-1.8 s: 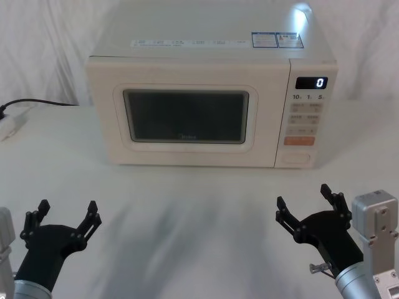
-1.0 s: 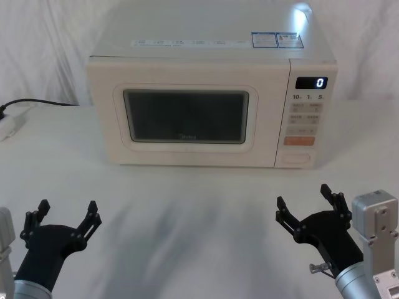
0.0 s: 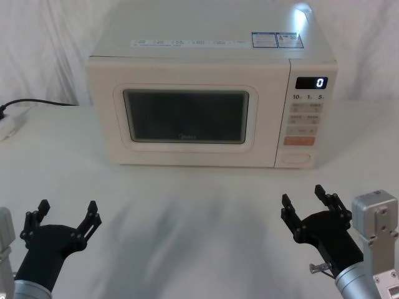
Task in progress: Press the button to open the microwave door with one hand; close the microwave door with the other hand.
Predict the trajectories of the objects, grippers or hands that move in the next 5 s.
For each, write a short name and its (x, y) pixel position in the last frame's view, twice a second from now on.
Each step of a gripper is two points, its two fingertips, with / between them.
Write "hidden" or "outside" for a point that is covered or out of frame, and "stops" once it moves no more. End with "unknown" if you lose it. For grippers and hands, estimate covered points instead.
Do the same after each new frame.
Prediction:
robot's right gripper: (283, 192)/(316, 184) (293, 190)/(307, 187) (301, 191)/(302, 190) (302, 188)/(303, 188) (300, 181)/(301, 181) (297, 171)/(298, 171) (297, 166)/(298, 166) (295, 161)/(296, 160) (294, 157)/(295, 157) (296, 154)/(297, 154) (294, 154)/(295, 154)

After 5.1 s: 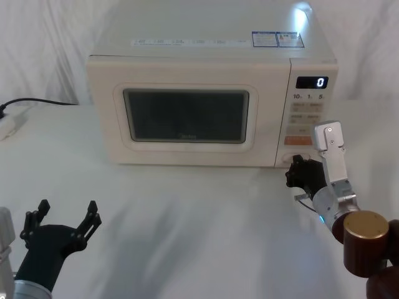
cream microwave door with window: (190, 112) (190, 112) (190, 112) (181, 129) (166, 157) (133, 174) (131, 174) stops
robot's right gripper: (294, 154)/(295, 154) (293, 154)/(294, 154) (293, 151)/(294, 151) (293, 150)/(294, 149) (294, 149)/(295, 148) (296, 149)/(297, 149) (297, 154)/(298, 154) (304, 160)/(305, 159) (325, 162)/(338, 160) (331, 165)/(363, 160) (335, 167)/(378, 162)

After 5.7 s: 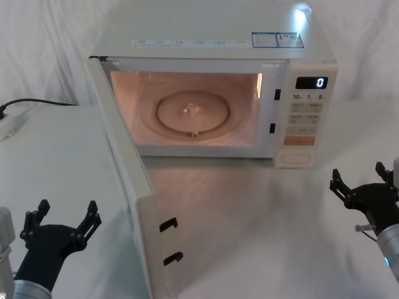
robot's left gripper: (44, 200)/(89, 201) (44, 200)/(89, 201) (44, 200)/(89, 201) (44, 200)/(89, 201) (44, 200)/(89, 201) (46, 200)/(87, 200) (56, 200)/(77, 200) (64, 203)/(66, 203) (64, 203)/(65, 203) (59, 198)/(61, 198) (67, 181)/(68, 181)

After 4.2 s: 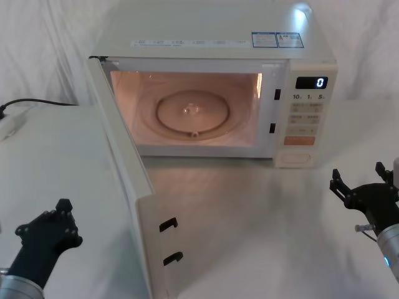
cream microwave door with window: (130, 174) (130, 174) (130, 174) (130, 174) (143, 167) (160, 157) (177, 147) (184, 137) (188, 127) (189, 122) (190, 117)
robot's left gripper: (62, 200)/(64, 200) (60, 194)/(61, 194) (71, 172)/(72, 172) (98, 159)/(99, 160) (124, 145)/(125, 145) (145, 125)/(147, 125) (161, 114)/(162, 114) (179, 99)/(180, 99) (186, 90)/(188, 90) (191, 84)/(192, 84) (191, 81)/(192, 81)

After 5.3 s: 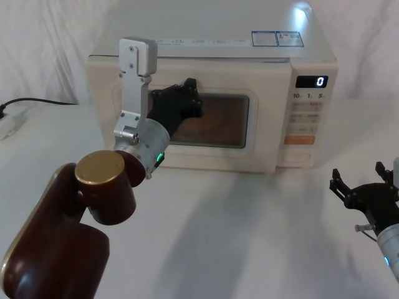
robot's left gripper: (191, 79)/(192, 80) (192, 77)/(194, 78) (192, 79)/(194, 79) (192, 80)/(194, 81) (189, 87)/(190, 88) (158, 98)/(169, 101) (114, 127)/(143, 134) (89, 150)/(128, 157) (76, 170)/(115, 175) stops

